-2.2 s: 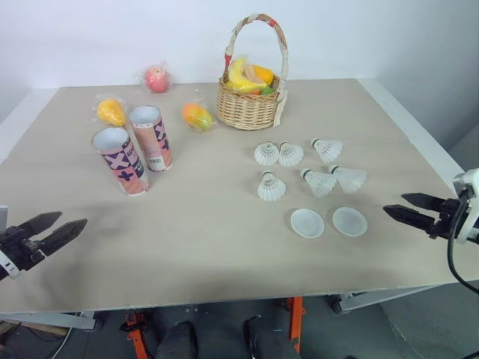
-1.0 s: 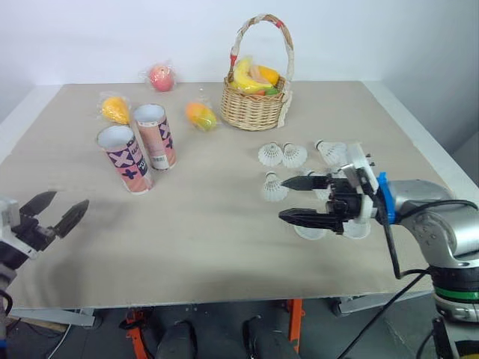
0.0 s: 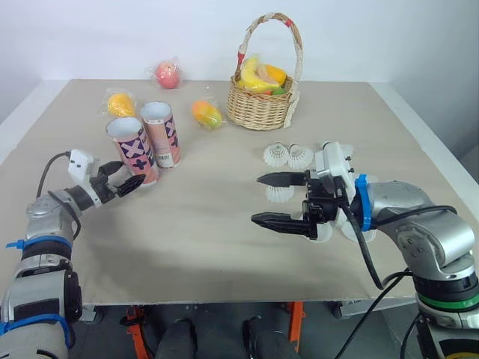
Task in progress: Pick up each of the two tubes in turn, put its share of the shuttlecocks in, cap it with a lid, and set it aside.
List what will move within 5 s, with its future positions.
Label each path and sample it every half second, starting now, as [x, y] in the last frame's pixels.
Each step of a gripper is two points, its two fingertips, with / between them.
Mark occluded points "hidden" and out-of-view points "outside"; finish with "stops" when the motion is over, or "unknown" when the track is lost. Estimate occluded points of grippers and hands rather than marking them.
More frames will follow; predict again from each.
pink patterned tube: [133, 152] [135, 150] [135, 157] [136, 180] [149, 196] [153, 199] [159, 201] [165, 203] [171, 206] [179, 205] [187, 206]
pink patterned tube with barcode: [161, 135] [161, 135] [165, 132] [165, 133] [165, 133] [167, 133] [167, 133] [167, 133] [167, 133] [172, 133] [174, 132]
white shuttlecock: [280, 188] [280, 188] [280, 188] [279, 188] [279, 188] [281, 188] [262, 181] [243, 175] [224, 168] [210, 172] hidden
left gripper: [125, 162]/[146, 175] [133, 159]/[156, 173] [131, 165]/[151, 178] [131, 185]/[142, 205] [140, 195]/[142, 221] [146, 197]/[144, 224] [151, 199]/[150, 226] [157, 202]/[155, 229] [162, 204]/[161, 231] [170, 203]/[167, 229] [178, 203]/[173, 229]
right gripper: [256, 179]/[251, 218] [254, 179]/[249, 218] [257, 180]/[251, 219] [261, 185]/[247, 215] [266, 191]/[242, 205] [274, 187]/[249, 195] [260, 183]/[242, 191] [246, 178]/[236, 186] [233, 174]/[230, 182] [217, 168]/[217, 187] [240, 158]/[235, 185]

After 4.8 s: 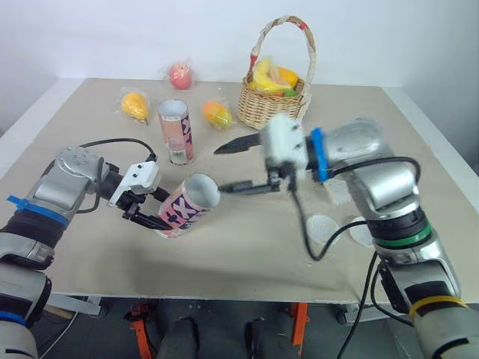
pink patterned tube with barcode: [176, 132] [172, 132] [170, 132] [165, 132] stops
white shuttlecock: hidden [282, 155] [281, 155] [278, 154] [278, 153] [278, 153] [276, 150] [276, 149] [263, 135] [280, 114] [261, 151]
left gripper: [177, 203]/[173, 228] [178, 203]/[173, 231] [179, 206]/[175, 234] [181, 207]/[177, 236] [182, 207]/[178, 236] [182, 207]/[178, 236] [182, 207]/[179, 236] stops
right gripper: [213, 153]/[218, 188] [280, 166]/[262, 179] [281, 155]/[258, 164] [277, 150]/[253, 158] [281, 148]/[257, 159] [281, 148]/[259, 159] [276, 151]/[268, 156] [275, 151]/[270, 154] [269, 136]/[265, 139] [289, 113]/[287, 117] [278, 143]/[277, 147]

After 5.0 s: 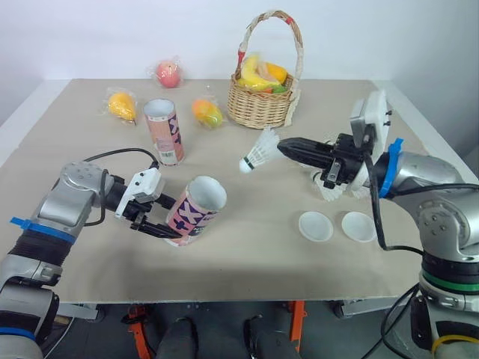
white shuttlecock: [261, 151] [235, 172] [209, 192] [207, 196] [207, 198] [207, 198] [207, 198] [207, 198] hidden hidden hidden
white shuttlecock: [329, 185] hidden hidden [330, 185] [327, 184] [323, 183] [297, 175] [271, 168] [233, 182] [211, 192] [209, 195]
right gripper: [278, 143]/[277, 147] [255, 160]/[253, 169] [231, 177]/[229, 191] [305, 181]/[293, 195] [329, 199]/[313, 208] [327, 187]/[311, 196] [299, 183]/[288, 190] [271, 178]/[266, 185] [237, 189]/[235, 199] [223, 180]/[228, 206] [225, 169]/[225, 176]

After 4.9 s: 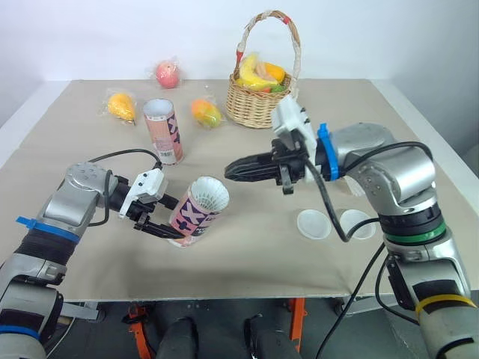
pink patterned tube: [198, 211] [198, 210] [198, 209] [198, 208] [211, 208] [224, 207] [234, 207] [234, 208] [236, 209] stops
white shuttlecock: [209, 195] [208, 194] [206, 193] [205, 191] [215, 190] [226, 189] [234, 188] [234, 187] [236, 188] [238, 190] hidden
round white plastic lid: [314, 224] [315, 224] [315, 224] [315, 224] [315, 223] [315, 222] [312, 221] [299, 216] [274, 204] [245, 189] [239, 188]
left gripper: [189, 208]/[186, 237] [189, 207]/[187, 236] [190, 206]/[188, 236] [190, 206]/[189, 235] [205, 207]/[206, 235] [221, 209]/[224, 234] [233, 210]/[238, 234] stops
right gripper: [225, 169]/[225, 176] [224, 171]/[224, 177] [223, 173]/[224, 179] [222, 174]/[224, 180] [254, 184]/[255, 195] [285, 193]/[286, 209] [308, 200]/[308, 218] [295, 199]/[293, 205] [264, 187]/[264, 192] [230, 174]/[232, 179] [225, 173]/[227, 177]

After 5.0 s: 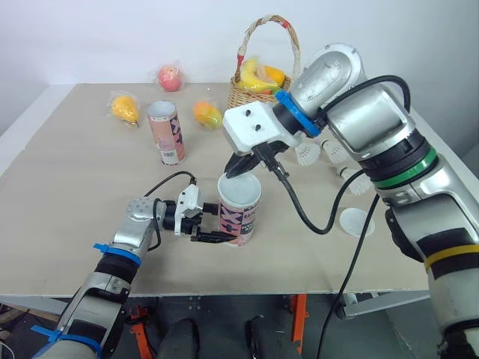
round white plastic lid: [239, 188] [245, 192] [240, 191] [239, 190] [237, 191] [233, 193] [235, 191] [238, 190] [237, 194] [235, 197] [231, 195]
left gripper: [234, 212]/[238, 238] [237, 212]/[239, 239] [234, 212]/[237, 238] [234, 212]/[236, 237] [233, 212]/[235, 238] [231, 215]/[234, 239] [232, 214]/[235, 239] [233, 214]/[236, 240] [231, 218]/[234, 249] [208, 216]/[211, 248] [183, 188]/[187, 224]
right gripper: [225, 173]/[227, 177] [231, 176]/[234, 181] [221, 162]/[237, 191] [232, 170]/[237, 182] [236, 191]/[239, 197] [233, 179]/[237, 191] [257, 188]/[252, 213] [253, 200]/[240, 233] [248, 199]/[239, 234] [245, 201]/[237, 237] [239, 202]/[229, 237]

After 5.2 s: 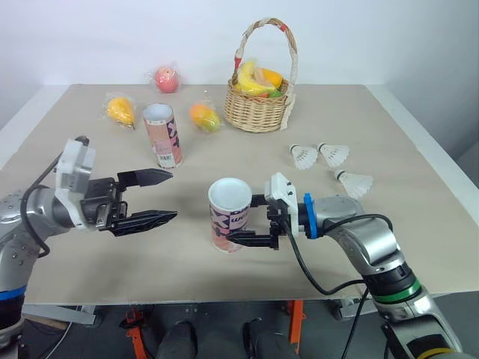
pink patterned tube: [230, 215] [230, 215] [240, 207] [288, 176] [439, 123] [427, 158] [424, 166] [410, 164] [421, 167] [426, 169] [426, 169]
round white plastic lid: [230, 194] [231, 197] [242, 187] [297, 152] [463, 93] [452, 132] [448, 143] [431, 140] [441, 145] [448, 147] [449, 147]
left gripper: [174, 175]/[178, 213] [177, 175]/[182, 212] [195, 166]/[200, 202] [217, 162]/[221, 198] [245, 157]/[250, 190] [245, 156]/[251, 189] [246, 156]/[252, 188] [206, 153]/[224, 171] [157, 160]/[183, 166] [142, 154]/[168, 160] [151, 146]/[177, 153]
right gripper: [236, 202]/[225, 236] [234, 200]/[220, 236] [244, 196]/[229, 226] [291, 169]/[273, 190] [434, 117]/[416, 125] [428, 147]/[406, 156] [427, 171]/[402, 183] [374, 168]/[353, 185] [285, 163]/[269, 189] [271, 167]/[255, 195] [276, 170]/[259, 198]

